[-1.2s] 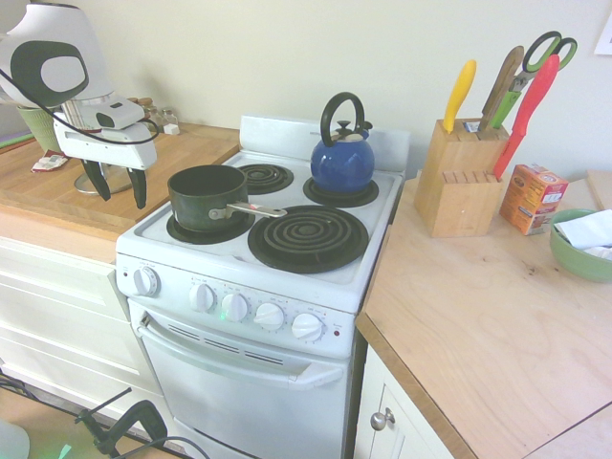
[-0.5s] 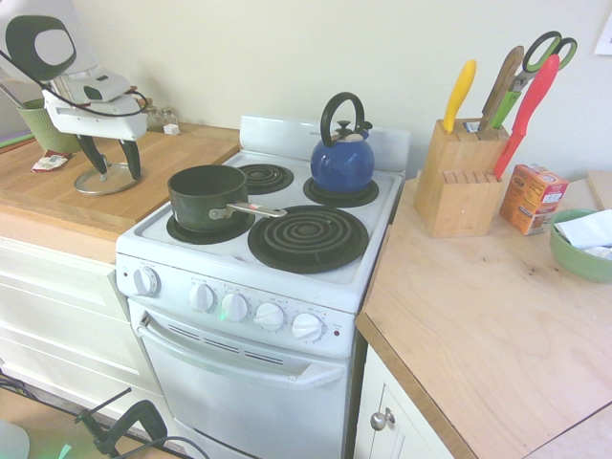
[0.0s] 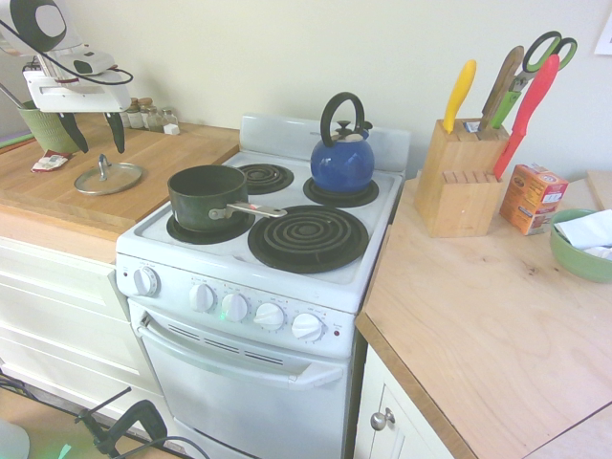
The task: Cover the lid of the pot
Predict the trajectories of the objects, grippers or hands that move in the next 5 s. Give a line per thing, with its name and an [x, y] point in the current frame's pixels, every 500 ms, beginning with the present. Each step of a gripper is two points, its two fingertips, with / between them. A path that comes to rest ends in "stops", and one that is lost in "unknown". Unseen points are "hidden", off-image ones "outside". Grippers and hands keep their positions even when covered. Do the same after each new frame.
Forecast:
glass pot lid: [108, 177] [108, 177] [108, 177] [108, 177] [108, 175] [107, 169] [106, 163] [117, 137] [144, 126] [173, 137] [196, 158]
gripper: [121, 149]/[89, 148] [121, 155]/[87, 158] [123, 162]/[88, 165] [117, 165]/[87, 167] [108, 166]/[93, 168] [105, 167]/[104, 167] [104, 156]/[104, 156] [117, 122]/[117, 122] [148, 106]/[148, 106] [175, 126]/[175, 126] [199, 144]/[199, 144]

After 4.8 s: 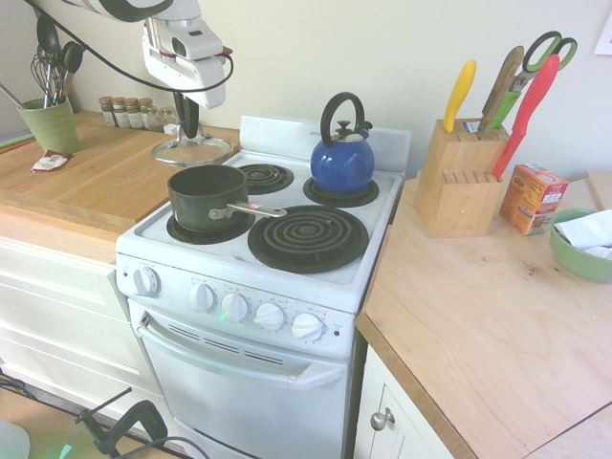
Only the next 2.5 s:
glass pot lid: [192, 150] [202, 169] [203, 174] [203, 176] stops
gripper: [192, 135]/[192, 135] [203, 154]/[203, 154] [201, 157]/[201, 157] [207, 162]/[207, 162] stops

